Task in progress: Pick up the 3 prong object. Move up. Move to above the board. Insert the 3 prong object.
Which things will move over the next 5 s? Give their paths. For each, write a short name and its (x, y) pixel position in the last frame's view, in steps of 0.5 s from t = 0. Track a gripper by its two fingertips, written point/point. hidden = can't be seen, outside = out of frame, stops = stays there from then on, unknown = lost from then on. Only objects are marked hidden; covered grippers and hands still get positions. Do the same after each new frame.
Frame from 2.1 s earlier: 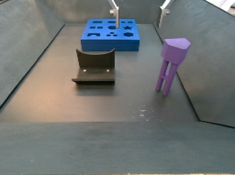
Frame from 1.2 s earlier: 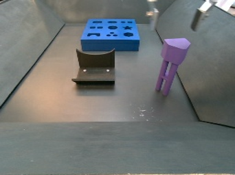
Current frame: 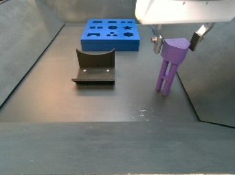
purple three-prong object: (172, 63) (172, 63) (172, 62) (173, 58) (177, 52) (181, 45) (190, 32) (176, 21) (161, 9) (152, 3) hidden
gripper: (158, 52)/(189, 49) (158, 59)/(188, 56) (165, 57)/(179, 56) (167, 58)/(180, 56) (168, 54)/(182, 53) (173, 39)/(188, 38) (200, 22)/(216, 21) outside outside outside outside

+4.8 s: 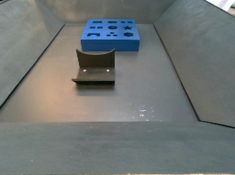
purple three-prong object: hidden hidden hidden (130, 4) (122, 6) (113, 7) (109, 10) (113, 11) (111, 11) (114, 14) (115, 15)
gripper: outside outside outside outside outside outside outside outside outside (111, 2)/(117, 5) (113, 2)/(119, 5)

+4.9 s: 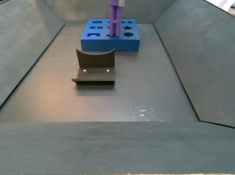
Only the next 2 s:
purple three-prong object: (115, 15) (114, 15) (114, 15) (115, 15) (112, 21)
gripper: (114, 2)/(119, 5) (113, 2)/(118, 5) (113, 2)/(117, 5) (113, 2)/(118, 5) (109, 9)/(115, 11)

